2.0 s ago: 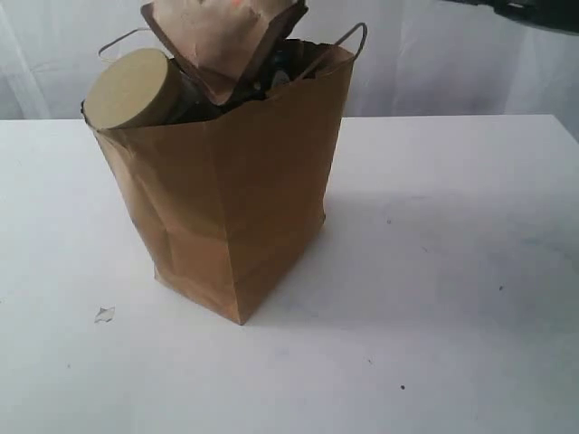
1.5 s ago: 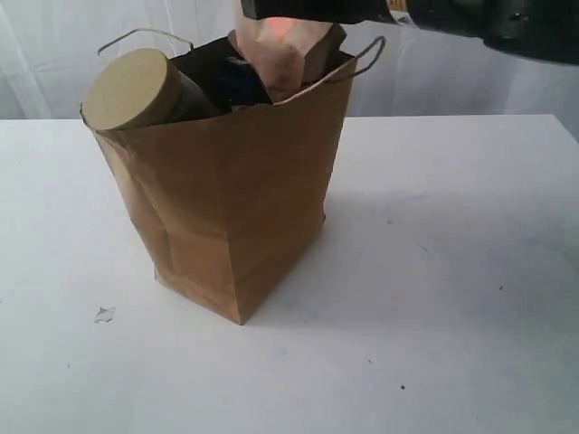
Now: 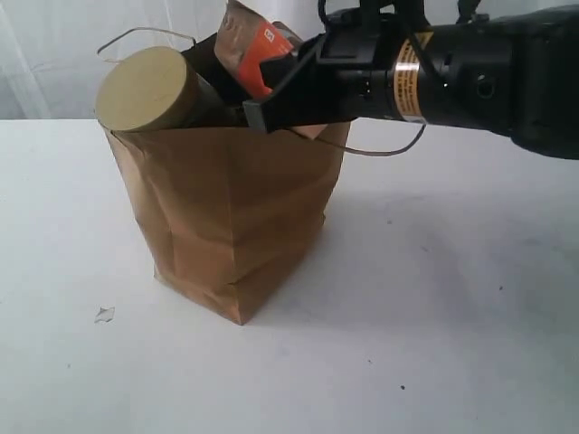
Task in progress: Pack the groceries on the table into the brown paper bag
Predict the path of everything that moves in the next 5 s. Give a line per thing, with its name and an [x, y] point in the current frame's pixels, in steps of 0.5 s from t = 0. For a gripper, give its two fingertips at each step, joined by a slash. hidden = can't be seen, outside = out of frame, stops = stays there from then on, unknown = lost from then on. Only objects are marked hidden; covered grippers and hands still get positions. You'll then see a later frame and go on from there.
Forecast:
brown pouch with orange label: [271, 72] [265, 88] [283, 89] [275, 89] [269, 100] stops
black robot gripper: [250, 116]/[266, 71] [244, 114]/[265, 83] [254, 98]/[282, 73] [256, 91]/[283, 58] [263, 69]/[289, 38] [273, 36]/[298, 17] [297, 21]/[305, 6] [335, 32]/[308, 7] outside outside outside

